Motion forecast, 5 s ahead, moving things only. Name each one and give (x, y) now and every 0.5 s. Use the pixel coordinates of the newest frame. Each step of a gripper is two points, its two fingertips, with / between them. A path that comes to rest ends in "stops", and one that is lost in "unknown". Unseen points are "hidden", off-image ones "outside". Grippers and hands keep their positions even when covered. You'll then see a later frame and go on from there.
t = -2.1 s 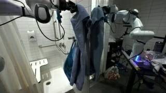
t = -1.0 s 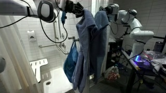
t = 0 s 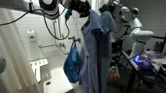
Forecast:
blue-grey towel: (90, 52) (90, 52) (91, 52) (91, 50) (93, 46) (96, 44) (95, 45) (94, 46) (91, 47) (88, 47) (89, 46)
gripper: (94, 16)/(94, 15) (98, 16)/(98, 15) (98, 16)/(98, 16) (98, 15)/(98, 14) (101, 3)/(101, 2) outside outside outside (96, 7)/(96, 6) (95, 12)/(95, 11) (98, 9)/(98, 9)

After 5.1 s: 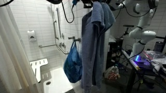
blue-grey towel: (90, 46) (92, 48) (93, 49) (93, 50) (92, 52) (92, 53) (91, 53) (91, 54) (90, 51) (88, 48) (88, 47)
gripper: (99, 9)/(99, 8) (101, 8)/(102, 8) (100, 11)/(101, 10) (100, 12)/(100, 11) (99, 14)/(99, 13) (97, 16)/(97, 16) (96, 18)/(96, 17) (96, 17)/(96, 17) (94, 13)/(94, 12) (92, 9)/(92, 8) (92, 9)/(92, 8)

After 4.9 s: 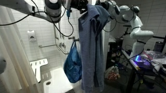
blue-grey towel: (88, 47) (88, 44) (90, 41) (90, 38) (90, 36) (92, 34) (95, 32) (96, 35) (93, 39) (87, 43) (85, 47)
gripper: (92, 9)/(92, 8) (93, 4)/(93, 3) outside outside outside outside outside outside outside outside (88, 7)/(88, 6)

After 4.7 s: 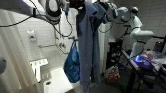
blue-grey towel: (85, 45) (85, 48) (85, 51) (85, 51) (85, 51) (85, 51) (85, 52) (86, 55) (87, 58) (89, 59) (92, 60)
gripper: (89, 5)/(89, 4) (87, 9)/(87, 8) (88, 13)/(88, 13) (90, 15)/(90, 15) (90, 16)/(91, 16) (90, 16)/(90, 16) (89, 18)/(89, 17) (89, 21)/(89, 21) (89, 24)/(89, 23) (93, 29)/(93, 29) (98, 30)/(98, 29)

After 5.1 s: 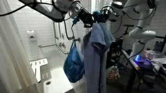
blue-grey towel: (93, 60) (96, 53) (98, 50) (100, 44) (105, 41) (102, 38) (96, 34) (99, 33) (106, 34) (106, 38) (98, 42)
gripper: (98, 29)/(99, 28) (102, 14)/(102, 14) (103, 10)/(103, 9) outside outside outside outside outside outside outside outside

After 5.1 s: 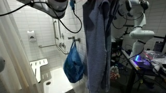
blue-grey towel: (96, 44) (85, 48) (81, 51) (78, 53) (77, 50) (76, 47) (75, 45) (78, 38) (79, 38) (78, 42) (78, 46)
gripper: outside (83, 7)/(83, 7) (74, 20)/(74, 19) (73, 23)/(73, 23) (74, 17)/(74, 17) (73, 13)/(73, 13) (71, 9)/(71, 8) (75, 3)/(75, 2) outside outside (77, 9)/(77, 8)

